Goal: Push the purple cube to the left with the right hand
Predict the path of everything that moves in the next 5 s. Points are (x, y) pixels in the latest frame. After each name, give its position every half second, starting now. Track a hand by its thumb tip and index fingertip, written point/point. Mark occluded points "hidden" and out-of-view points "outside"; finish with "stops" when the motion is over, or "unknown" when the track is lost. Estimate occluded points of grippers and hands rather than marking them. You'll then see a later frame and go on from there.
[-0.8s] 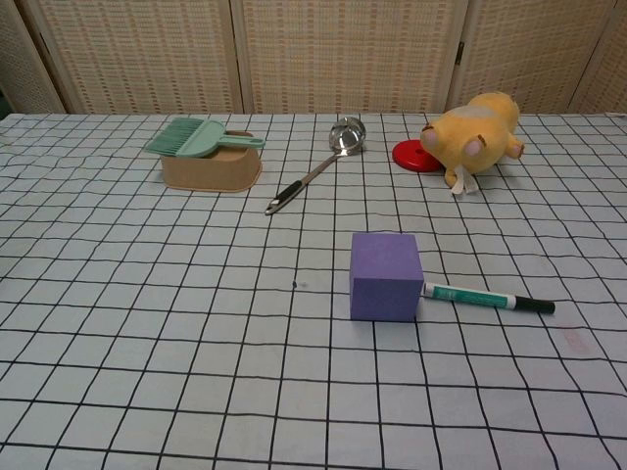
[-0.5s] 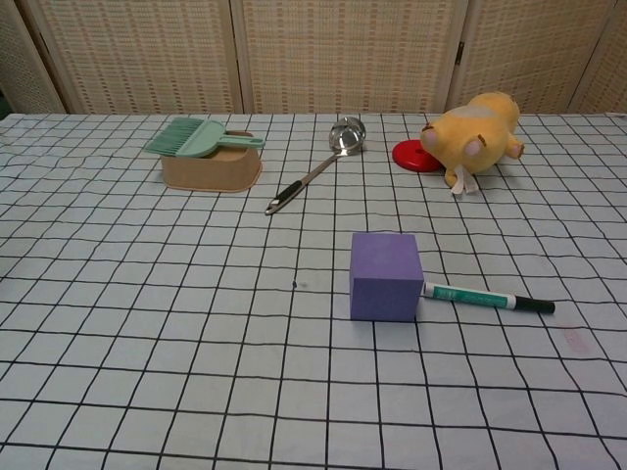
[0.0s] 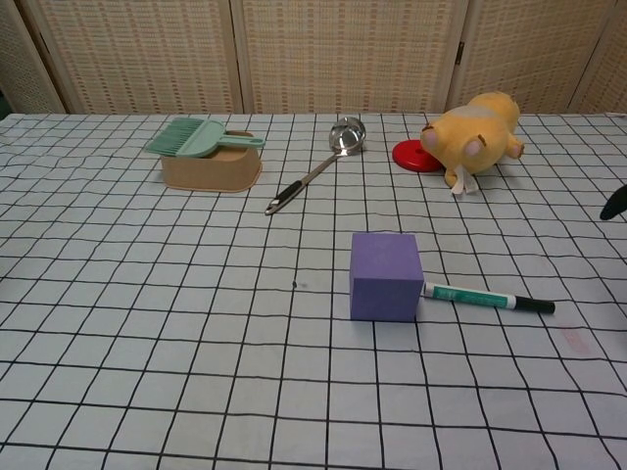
purple cube: (386, 276) (386, 276) (386, 276) (386, 276) (386, 276) (386, 276) (386, 276) (353, 276) (294, 277) (219, 284) (164, 289)
green marker with black cap: (489, 299) (489, 299) (489, 299) (490, 300) (493, 307) (503, 304) (503, 287) (462, 277) (395, 275) (322, 283) (268, 286)
right robot hand: (625, 279)/(602, 217) (513, 292)/(497, 256) (468, 305)/(458, 281) (470, 313)/(462, 290) (469, 318)/(465, 298) (478, 313)/(475, 295) (478, 296)/(475, 278) (434, 286)/(430, 268) (366, 286)/(362, 268) (295, 295)/(292, 276) (243, 299)/(240, 280)

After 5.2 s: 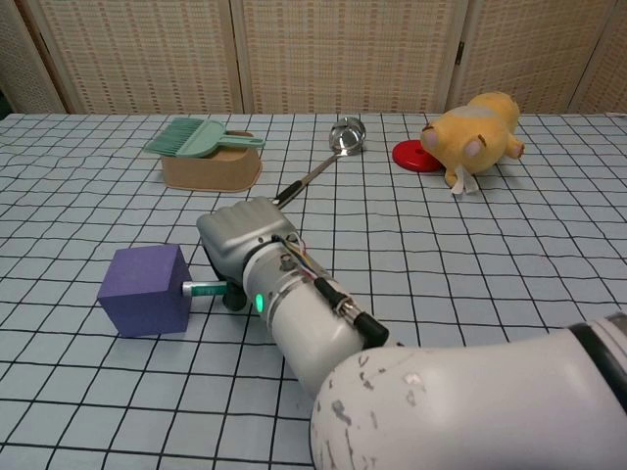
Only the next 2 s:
green marker with black cap: (251, 287) (273, 266) (447, 261) (475, 295) (475, 296)
right robot hand: (225, 300)/(222, 281) (246, 279)/(244, 260) (419, 273)/(415, 256) (452, 303)/(408, 234) (546, 250)/(504, 141)

